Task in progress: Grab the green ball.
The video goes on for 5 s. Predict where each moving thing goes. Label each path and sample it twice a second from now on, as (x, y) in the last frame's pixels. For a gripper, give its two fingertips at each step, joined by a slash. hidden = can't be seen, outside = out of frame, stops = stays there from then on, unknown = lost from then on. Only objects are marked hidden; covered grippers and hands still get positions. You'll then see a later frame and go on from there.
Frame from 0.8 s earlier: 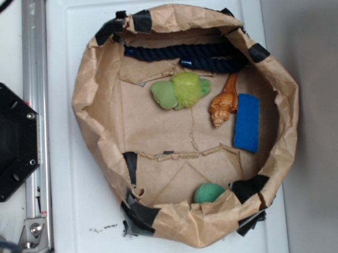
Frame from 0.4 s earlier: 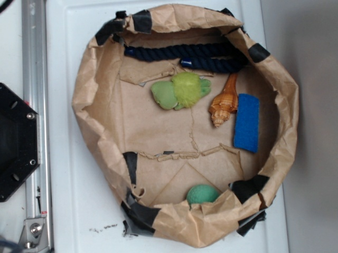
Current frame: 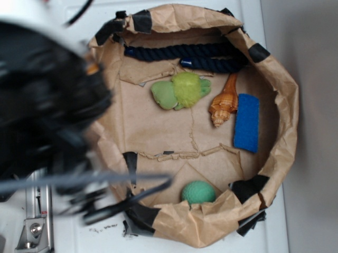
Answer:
green ball: (199, 197) (197, 196) (199, 203) (193, 202) (182, 192) (202, 189) (208, 187) (195, 188) (197, 194) (193, 202) (166, 193)
black robot gripper: (53, 155)/(89, 188) (155, 138)/(192, 171) (171, 176)/(206, 194) (179, 187)/(202, 195) (172, 154)/(180, 157) (153, 80)/(158, 83) (157, 113)/(182, 127) (181, 157)/(218, 169) (197, 173)/(219, 180) (195, 183)/(203, 186) (173, 176)/(177, 179)

